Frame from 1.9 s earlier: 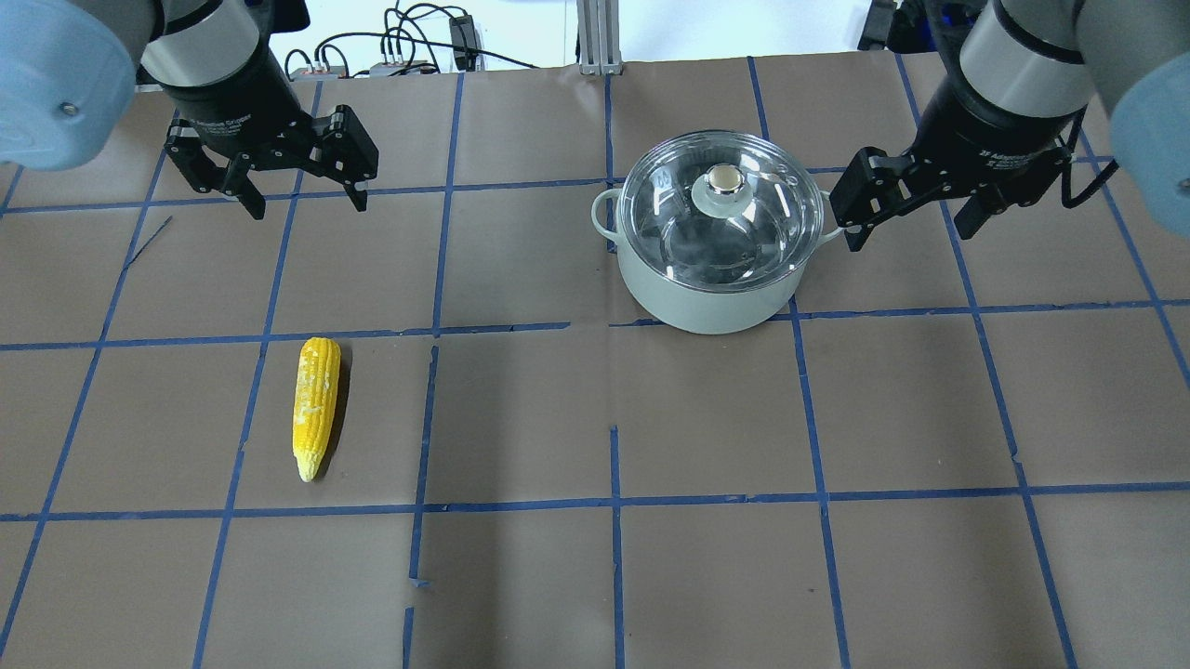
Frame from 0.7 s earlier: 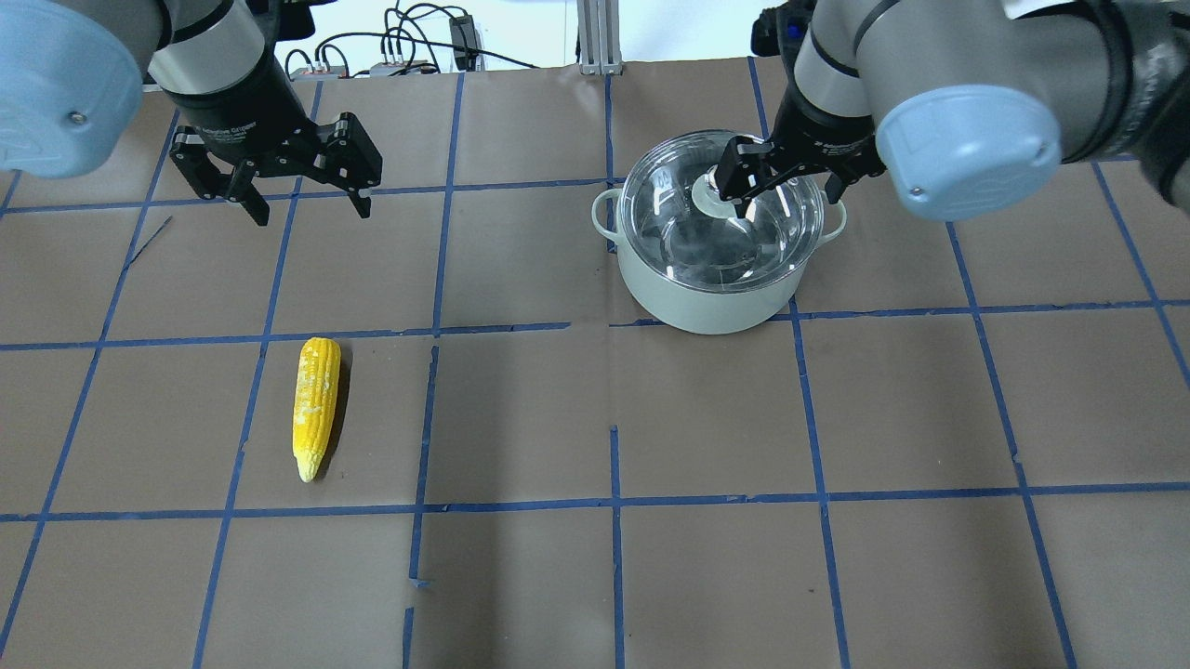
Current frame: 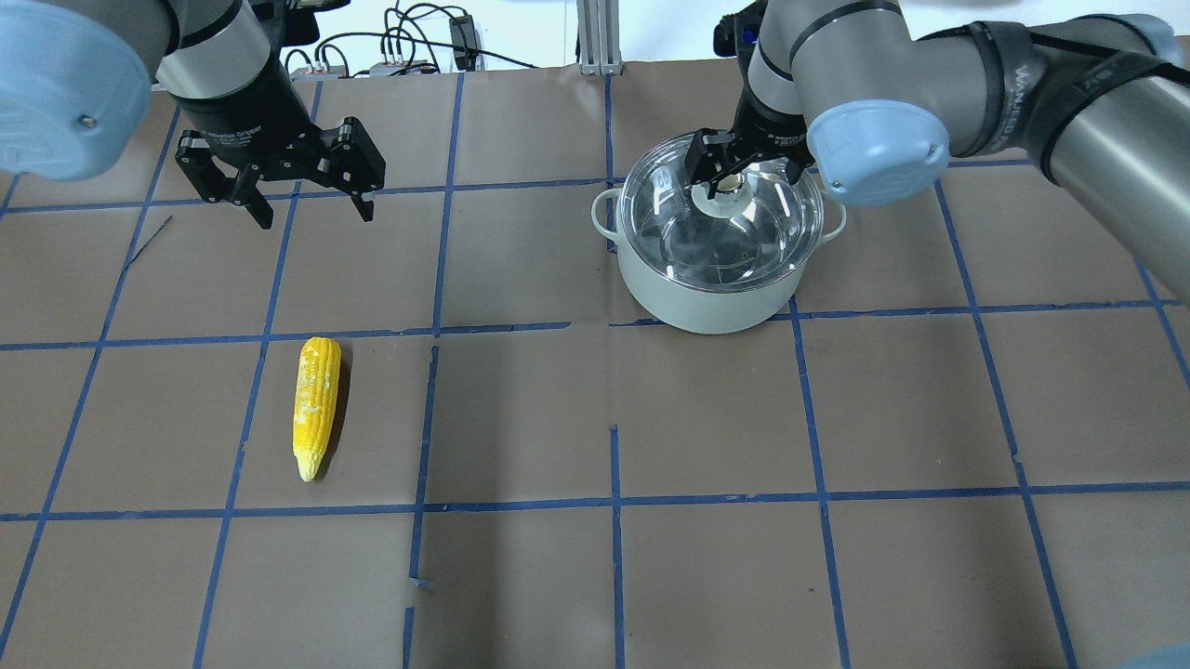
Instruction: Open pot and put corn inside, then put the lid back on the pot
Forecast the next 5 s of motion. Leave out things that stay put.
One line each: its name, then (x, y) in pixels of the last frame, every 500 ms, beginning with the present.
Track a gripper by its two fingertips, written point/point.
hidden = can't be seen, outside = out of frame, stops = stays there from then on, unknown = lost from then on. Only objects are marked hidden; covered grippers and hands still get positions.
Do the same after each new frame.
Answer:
glass pot lid: (720, 210) (720, 210) (720, 210) (720, 210) (720, 210) (720, 210) (720, 213) (726, 214) (736, 210) (822, 232) (885, 309)
robot's left gripper: (274, 221)/(366, 214) (274, 221)/(366, 215) (275, 222)/(367, 215) (275, 221)/(367, 215) (275, 221)/(367, 214) (275, 218)/(367, 212) (275, 219)/(367, 213) (265, 241)/(353, 237) (242, 271)/(320, 269) (261, 348)/(328, 347) (290, 382)/(350, 383)
robot's right gripper: (710, 191)/(785, 180) (699, 197)/(771, 185) (699, 197)/(767, 186) (696, 185)/(763, 173) (681, 192)/(744, 180) (688, 193)/(740, 182) (698, 196)/(740, 187) (707, 198)/(746, 190) (716, 186)/(757, 178) (790, 205)/(837, 196) (888, 301)/(941, 296)

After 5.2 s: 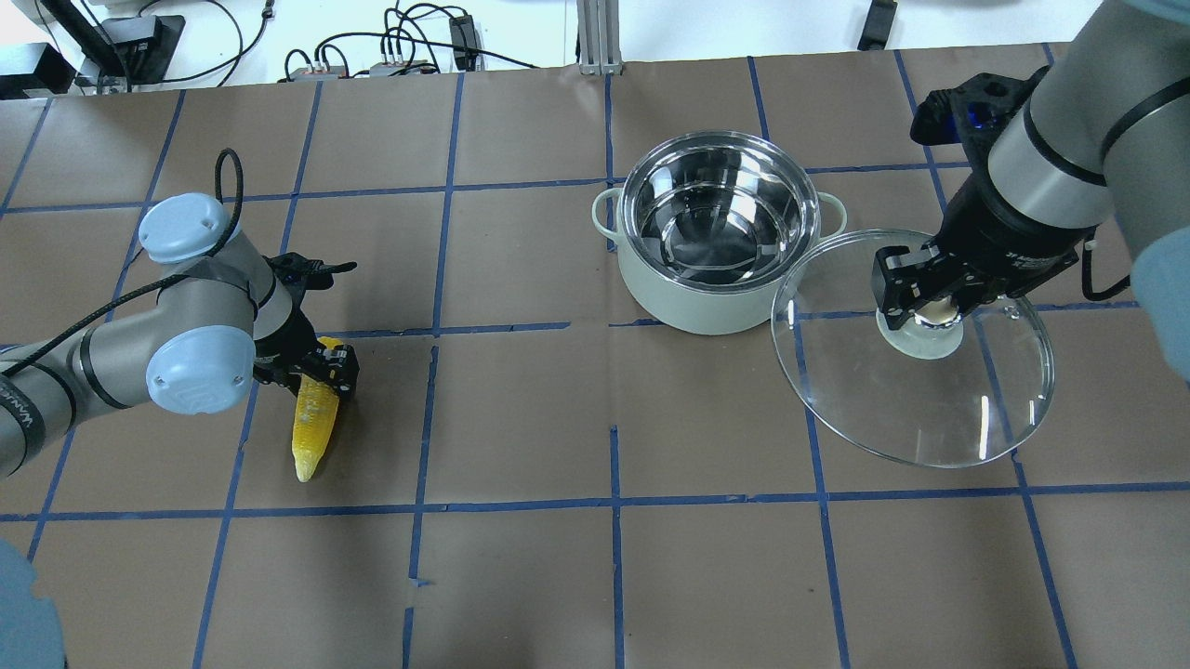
glass pot lid: (913, 347) (915, 347) (920, 318) (920, 304) (919, 301) (917, 304) (917, 305) (917, 305) (916, 304) (881, 272) (796, 209)
yellow corn cob: (316, 407) (321, 399) (409, 323) (521, 237) (615, 183) (659, 183) (668, 196) (695, 212) (733, 229) stops
robot's left gripper: (297, 389)/(349, 390) (324, 377)/(344, 378) (397, 308)/(418, 308) (519, 212)/(540, 210) (612, 155)/(634, 154) (655, 156)/(676, 156) (659, 169)/(680, 170) (635, 166)/(702, 167) (581, 138)/(652, 140) (439, 137)/(515, 144) (302, 218)/(386, 216)
robot's right gripper: (889, 319)/(942, 314) (892, 317)/(945, 312) (895, 293)/(948, 285) (896, 278)/(949, 270) (895, 279)/(948, 271) (895, 281)/(947, 273) (894, 282)/(946, 274) (894, 282)/(946, 274) (887, 279)/(939, 272) (843, 232)/(890, 226) (769, 181)/(811, 173)

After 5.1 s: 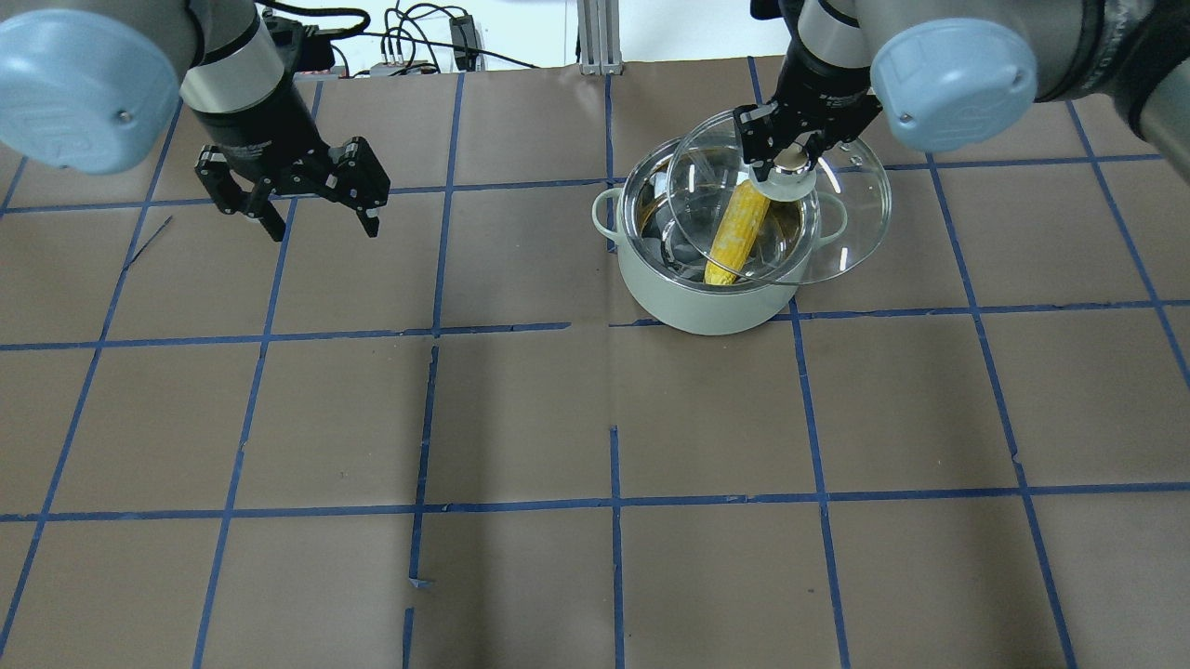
glass pot lid: (779, 197) (741, 186) (727, 199) (725, 206) stops
robot's right gripper: (760, 174)/(802, 166) (720, 164)/(759, 155) (710, 179)/(747, 170) (708, 185)/(745, 176) (708, 187)/(745, 178) (709, 187)/(746, 177) (707, 188)/(744, 179) (703, 194)/(740, 184) (704, 194)/(740, 184) (705, 192)/(742, 182) (696, 188)/(755, 174)

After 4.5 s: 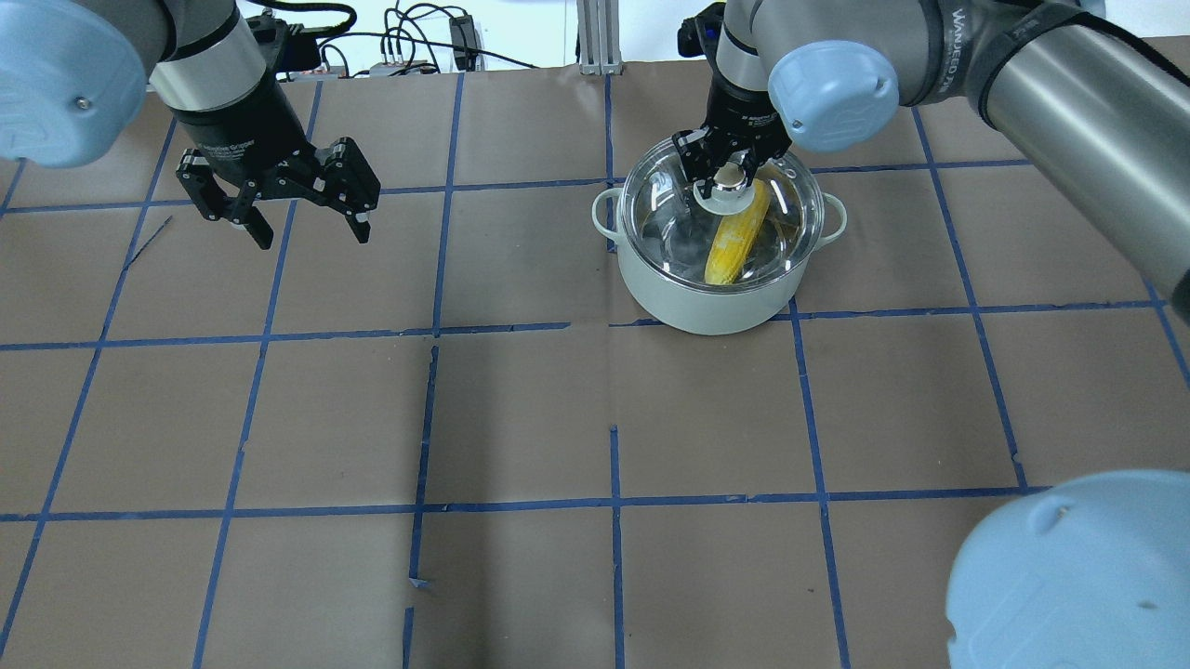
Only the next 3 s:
robot's left gripper: (273, 242)/(362, 236) (273, 241)/(362, 236) (274, 242)/(363, 236) (275, 241)/(363, 235) (270, 229)/(360, 224) (264, 216)/(356, 210) (233, 226)/(333, 221)
robot's right gripper: (705, 192)/(742, 182) (694, 188)/(758, 172) (717, 169)/(792, 151) (810, 210)/(900, 194) (833, 232)/(929, 217) (826, 190)/(924, 179) (820, 192)/(918, 185)

